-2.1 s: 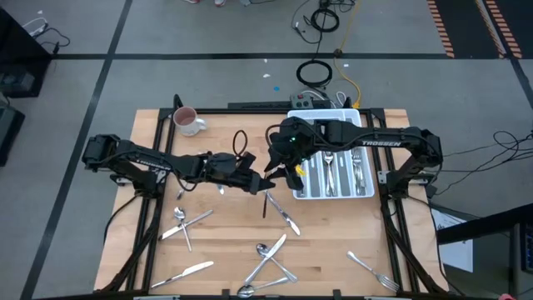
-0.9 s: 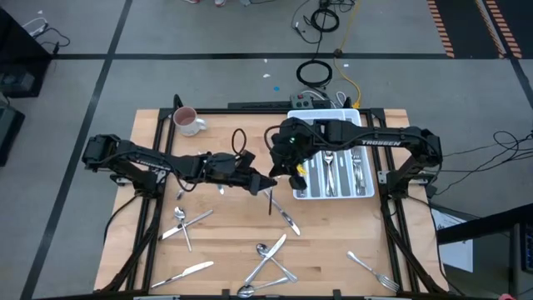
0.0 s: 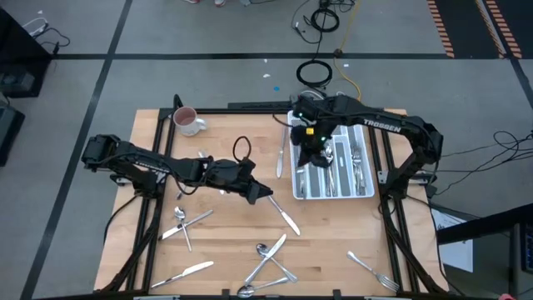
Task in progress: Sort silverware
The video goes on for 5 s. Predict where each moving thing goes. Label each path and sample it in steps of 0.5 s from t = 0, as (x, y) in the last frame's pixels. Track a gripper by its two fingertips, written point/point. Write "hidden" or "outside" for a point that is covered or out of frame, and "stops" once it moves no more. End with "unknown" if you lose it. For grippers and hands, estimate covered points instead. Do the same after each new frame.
silver fork: (301, 180) (318, 166) (337, 153) (353, 149) (357, 163) (358, 169) stops
robot's left gripper: (270, 190)/(273, 193) (268, 191)/(271, 195) (268, 191)/(271, 194) (268, 188)/(271, 192) (266, 188)/(269, 192) (266, 188)/(269, 192) (266, 188)/(269, 191) (266, 188)/(269, 191) (251, 167)/(257, 171) (197, 159)/(205, 161) (186, 172)/(193, 174)
robot's right gripper: (298, 166)/(298, 166) (320, 150)/(320, 150) (337, 134)/(337, 134) (354, 126)/(354, 126) (360, 147)/(360, 147) (353, 154)/(353, 154) (352, 150)/(353, 149) (351, 145)/(353, 143) (346, 127)/(348, 124) (338, 128)/(339, 124) (336, 127)/(338, 124)

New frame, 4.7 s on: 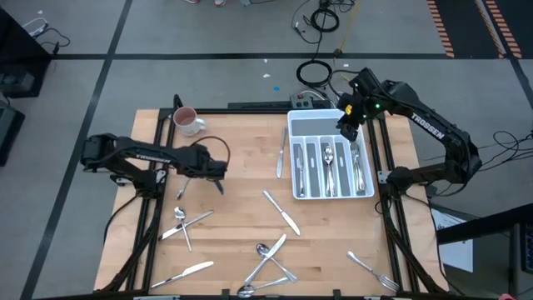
silver spoon: (187, 180) (187, 180) (190, 178) hidden hidden (252, 148) (263, 159) (264, 167) (263, 172) (262, 176) (262, 178)
robot's left gripper: (191, 165)/(198, 167) (190, 173)/(197, 175) (193, 171)/(194, 172) (200, 169)/(201, 169) (236, 154)/(237, 154) (256, 142)/(256, 142) (268, 153)/(268, 153) (269, 160)/(269, 161) (268, 168)/(268, 168) (266, 174)/(266, 174) (267, 173)/(267, 173)
robot's right gripper: (336, 127)/(338, 124) (336, 127)/(338, 124) (336, 127)/(338, 124) (332, 129)/(333, 126) (313, 127)/(313, 123) (291, 123)/(290, 116) (270, 135)/(268, 128) (277, 143)/(275, 136) (282, 157)/(279, 149) (277, 153)/(275, 144) (267, 161)/(265, 152)

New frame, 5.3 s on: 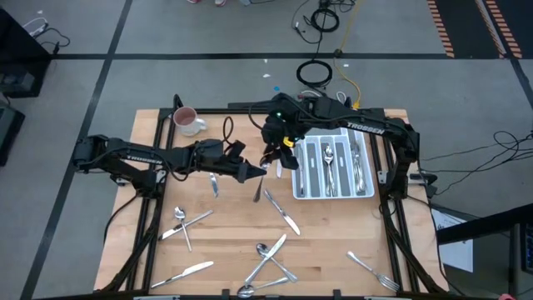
silver spoon: (262, 178) (266, 181) (273, 181) (291, 168) (309, 156) (322, 152) (327, 160) (330, 167) stops
robot's left gripper: (267, 173)/(267, 173) (267, 171)/(267, 171) (265, 169)/(267, 172) (260, 173)/(263, 176) (258, 175)/(261, 178) stops
robot's right gripper: (266, 159)/(264, 154) (267, 159)/(267, 159) (276, 161)/(276, 161) (310, 159)/(310, 159) (319, 136)/(319, 136) (332, 137)/(332, 137) (337, 147)/(337, 147) (333, 150)/(333, 150) (330, 151)/(330, 151) (326, 149)/(326, 149) (326, 148)/(326, 148)

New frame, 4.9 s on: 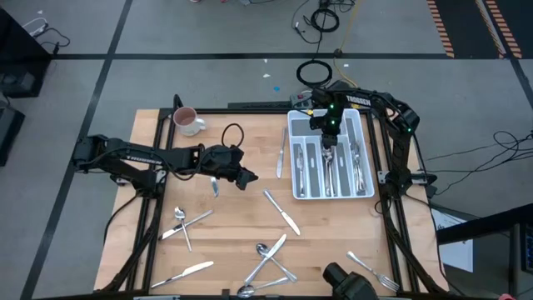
robot's left gripper: (255, 174)/(258, 177) (255, 174)/(259, 177) (255, 174)/(259, 177) (247, 161)/(253, 165) (225, 165)/(231, 168) (217, 167)/(223, 171) stops
robot's right gripper: (326, 148)/(326, 148) (325, 149)/(326, 147) (329, 145)/(330, 141) (319, 124)/(319, 118) (272, 159)/(273, 152) (268, 197)/(270, 191) (269, 201)/(273, 193) (272, 204)/(276, 196) (275, 204)/(278, 200) (276, 203)/(277, 203) (276, 205)/(276, 204)

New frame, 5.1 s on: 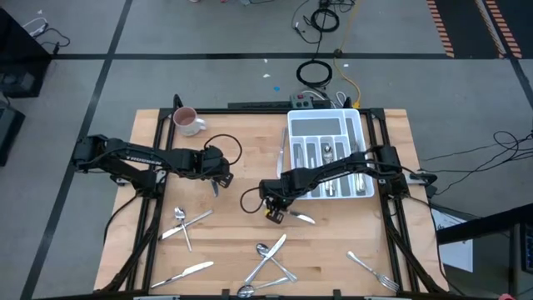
silver table knife: (289, 212) (293, 214) (299, 217) (305, 220) stops
robot's right gripper: (276, 206)/(276, 206) (278, 210)/(280, 205) (287, 216)/(288, 208) (288, 219)/(289, 211) (291, 221)/(293, 213) (295, 219)/(296, 217) (294, 218)/(294, 218) (293, 216)/(293, 216) (293, 220)/(294, 218) (286, 221)/(290, 209) (291, 219)/(292, 213)

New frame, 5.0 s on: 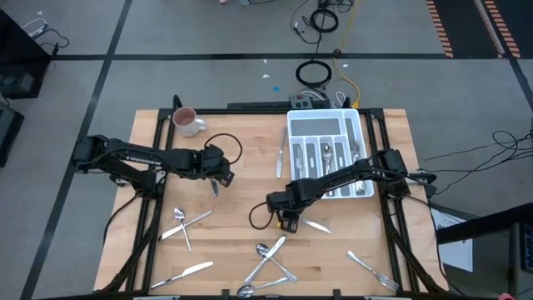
silver table knife: (304, 220) (305, 219) (307, 223) (308, 224) (309, 224) (309, 224) (310, 223) (312, 227) (309, 223) (305, 191) (302, 166)
robot's right gripper: (291, 219)/(292, 213) (291, 216)/(291, 216) (291, 216)/(291, 216) (303, 228)/(304, 224) (299, 226)/(301, 214) (300, 229)/(303, 220) (303, 225)/(303, 224) (301, 224)/(301, 224) (296, 221)/(296, 221) (297, 190)/(297, 190) (292, 155)/(292, 155)

